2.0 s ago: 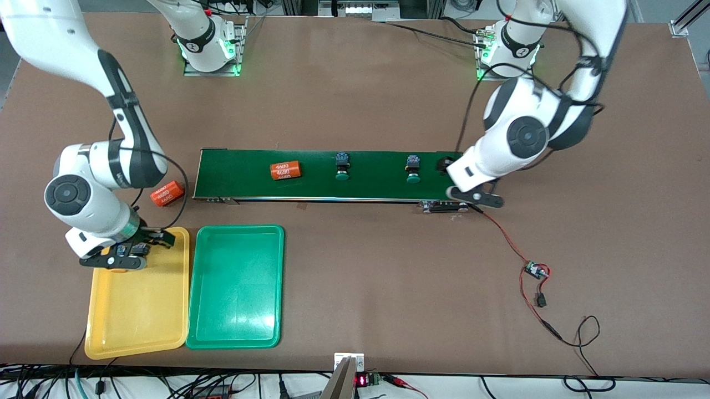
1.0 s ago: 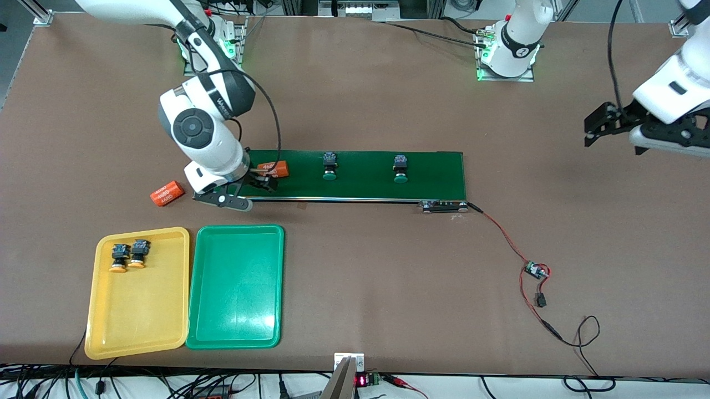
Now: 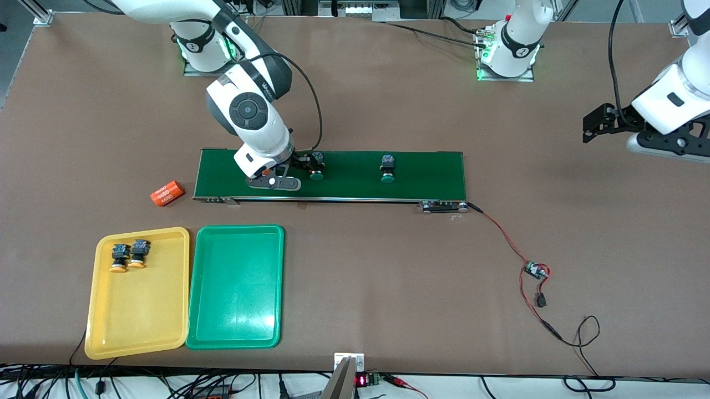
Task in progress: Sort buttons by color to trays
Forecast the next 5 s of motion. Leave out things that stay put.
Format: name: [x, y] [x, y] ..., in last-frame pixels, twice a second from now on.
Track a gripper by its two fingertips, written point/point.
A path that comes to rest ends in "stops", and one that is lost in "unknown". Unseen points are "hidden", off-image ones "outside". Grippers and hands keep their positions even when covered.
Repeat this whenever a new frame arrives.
green push button: [316, 165] [310, 165] [304, 165] [298, 166] hidden hidden hidden hidden hidden [206, 251] [218, 255]
green push button: [387, 168] [381, 168] [374, 168] [369, 168] [363, 168] [356, 168] [351, 167] [345, 167] [338, 167] [332, 167] [325, 167]
orange cylinder: hidden [253, 170] [246, 170] [240, 170] [235, 170] [230, 170] hidden [217, 168] [211, 168] [205, 167] [201, 166]
robot's left gripper: [585, 139]/[631, 146] [583, 146]/[628, 152] [582, 150]/[627, 156] [581, 150]/[626, 157] [577, 155]/[622, 162] [573, 155]/[618, 162] stops
robot's right gripper: [276, 170]/[307, 172] [283, 166]/[314, 167] [288, 163]/[318, 164] [286, 165]/[311, 166] [282, 167]/[299, 169] [274, 170]/[287, 171] [247, 196]/[261, 197] [199, 225]/[214, 225] [184, 249]/[199, 248] [198, 259]/[212, 258] [202, 259]/[226, 257]

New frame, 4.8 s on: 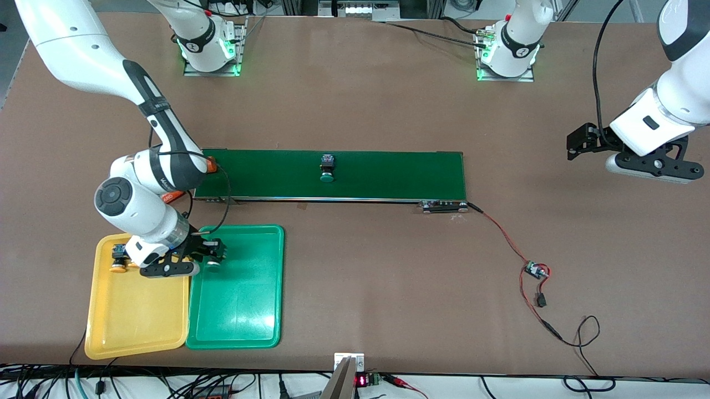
green push button: [214, 253] [227, 260] stops
green push button: [327, 167] [321, 167] [315, 167] [309, 167] [302, 167] [295, 167] hidden hidden hidden hidden [248, 250]
orange cylinder: [201, 166] hidden hidden [170, 167] [170, 163] [170, 158] [170, 158] [170, 158] [170, 157] hidden hidden
robot's right gripper: [202, 260]/[220, 258] [201, 258]/[230, 256] [206, 245]/[236, 245] [233, 202]/[264, 206] [262, 173]/[292, 179] [268, 161]/[297, 166] [271, 161]/[300, 165] [278, 164]/[291, 166] [270, 181]/[283, 182] [234, 223]/[249, 222] [243, 251]/[256, 250]

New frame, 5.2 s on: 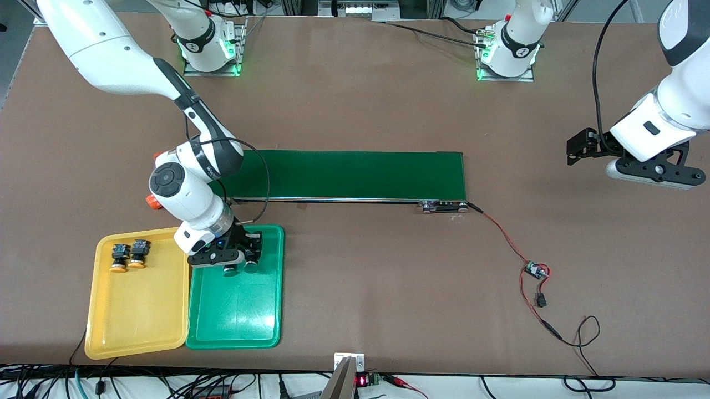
robot's right gripper: [245, 256]/[258, 254] [247, 257]/[260, 255] [248, 256]/[262, 254] [241, 256]/[264, 253] [221, 262]/[251, 259] [187, 246]/[222, 244] [102, 197]/[141, 202] [39, 133]/[82, 140] [48, 133]/[90, 138] stops

